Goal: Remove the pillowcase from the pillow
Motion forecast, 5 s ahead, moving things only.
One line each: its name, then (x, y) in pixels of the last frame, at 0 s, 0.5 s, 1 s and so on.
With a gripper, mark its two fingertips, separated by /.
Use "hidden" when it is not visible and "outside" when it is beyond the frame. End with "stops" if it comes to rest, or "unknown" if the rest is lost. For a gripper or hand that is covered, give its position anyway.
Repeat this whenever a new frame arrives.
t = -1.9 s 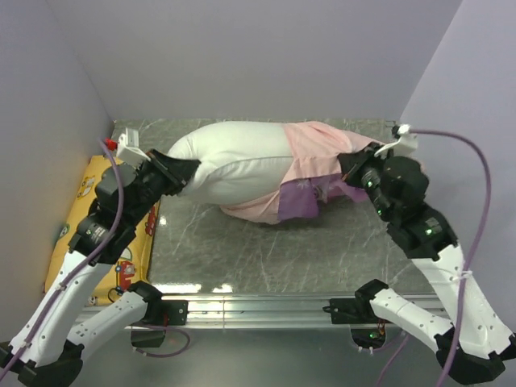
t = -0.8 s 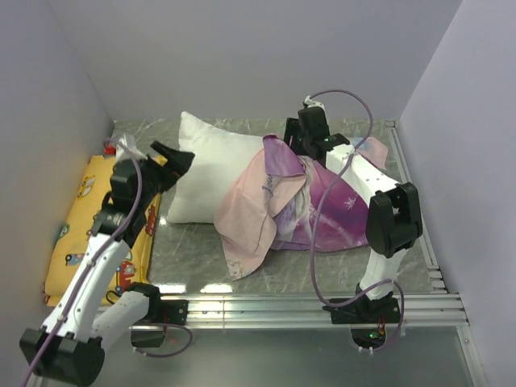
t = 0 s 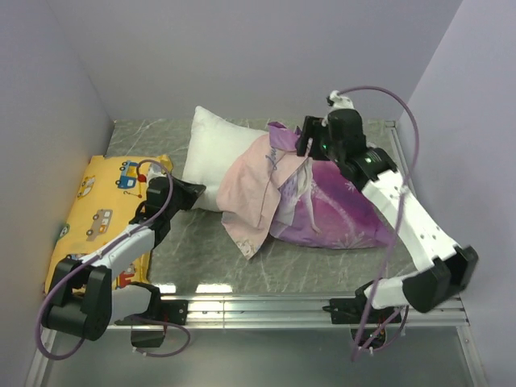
white pillow: (267, 177) (268, 177) (257, 167) (249, 165) (244, 165) (240, 162) (233, 162) (229, 162) (224, 161) (217, 160) (211, 158)
pink and purple pillowcase: (297, 193) (295, 190) (298, 182) (288, 181) (286, 184) (281, 181) (273, 178) (269, 180) (265, 177) (264, 181) (263, 187)
robot's left gripper: (204, 186)/(204, 186) (204, 183)/(204, 183) (184, 170)/(184, 170) (175, 160)/(177, 157) (192, 184)/(206, 168) (205, 177)/(206, 174) (191, 163)/(191, 163) (183, 163)/(183, 163) (179, 154)/(179, 154) (165, 137)/(165, 137) (173, 144)/(173, 144)
robot's right gripper: (296, 144)/(317, 145) (298, 199)/(317, 200) (343, 184)/(343, 184) (329, 190)/(329, 190) (316, 203)/(316, 203) (322, 202)/(322, 202) (339, 186)/(339, 186) (296, 220)/(317, 221) (307, 231)/(307, 231) (375, 177)/(375, 177) (357, 174)/(372, 180)

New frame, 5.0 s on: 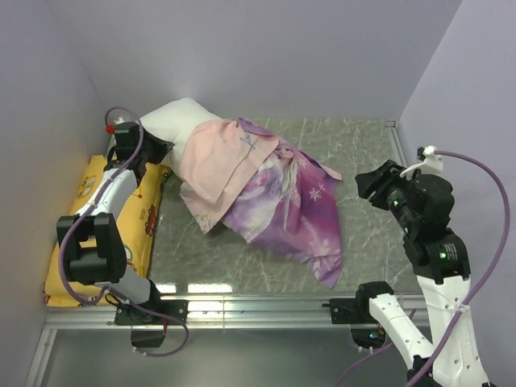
white pillow: (211, 158) (216, 161) (214, 161) (215, 160) (216, 160) (229, 157) (221, 160) (225, 159) (238, 151) (237, 156) (238, 160)
pink and purple pillowcase: (264, 189) (267, 193) (266, 193) (270, 192) (270, 192) (293, 187) (283, 194) (289, 192) (310, 179) (311, 184) (307, 191)
robot's left gripper: (173, 144)/(173, 144) (178, 151)/(178, 151) (173, 152)/(173, 152) (172, 153)/(172, 153) (173, 153)/(173, 153) (177, 155)/(177, 155) (175, 154)/(175, 154) (179, 152)/(179, 152) (183, 138)/(183, 138) (179, 139)/(179, 139) (188, 147)/(188, 147)
robot's right gripper: (357, 174)/(372, 180) (310, 181)/(330, 188) (334, 180)/(334, 180) (327, 166)/(344, 174) (304, 173)/(305, 173) (369, 174)/(369, 174) (309, 175)/(329, 180) (276, 220)/(291, 218) (343, 200)/(343, 200) (340, 195)/(347, 197) (297, 211)/(322, 209)

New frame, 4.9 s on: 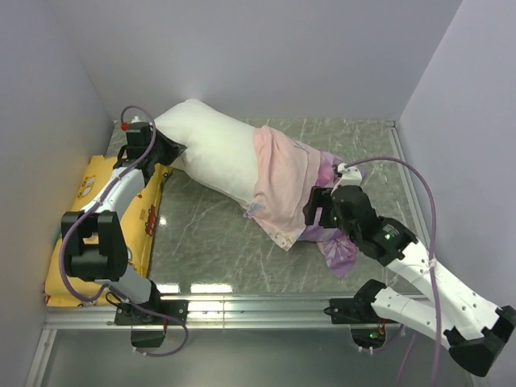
white pillow: (236, 160) (243, 163) (242, 156) (240, 146) (240, 133) (246, 135) (250, 144) (252, 153) (255, 151) stops
pink and purple pillowcase: (306, 191) (313, 190) (308, 197) (299, 205) (297, 202) (292, 207) (296, 208) (303, 206) (320, 199) (342, 201) (373, 217)
robot's left gripper: (185, 147)/(185, 147) (190, 151)/(190, 151) (194, 112)/(194, 112) (207, 123)/(220, 116) (206, 157)/(223, 147) (223, 152)/(223, 152) (227, 157)/(227, 157) (228, 159)/(228, 159) (214, 141)/(214, 141) (212, 135)/(212, 135) (217, 138)/(217, 138)
robot's right gripper: (304, 208)/(329, 208) (292, 218)/(295, 217) (318, 161)/(318, 161) (309, 164)/(314, 165) (308, 159)/(322, 162) (310, 167)/(326, 170) (307, 161)/(334, 163) (291, 215)/(311, 213) (363, 183)/(363, 183) (393, 167)/(393, 167) (428, 156)/(428, 156)

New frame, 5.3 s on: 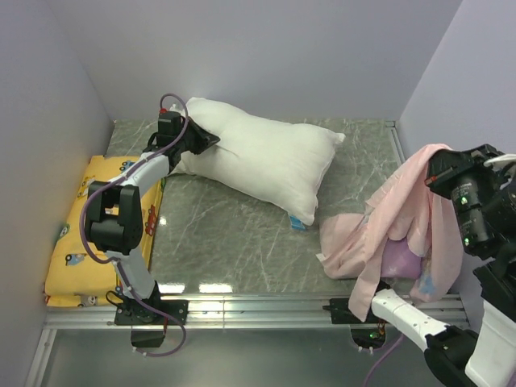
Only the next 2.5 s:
pink and purple pillowcase: (398, 231) (367, 226) (346, 229) (347, 234) stops
robot's left gripper: (217, 139)/(217, 139) (218, 140)/(218, 140) (224, 142)/(224, 142) (226, 144)/(228, 142) (217, 143)/(232, 137) (181, 177)/(201, 174)
robot's right gripper: (430, 144)/(430, 144) (371, 148)/(371, 148) (366, 211)/(366, 211) (368, 200)/(384, 217) (346, 172)/(370, 186) (335, 180)/(360, 188)

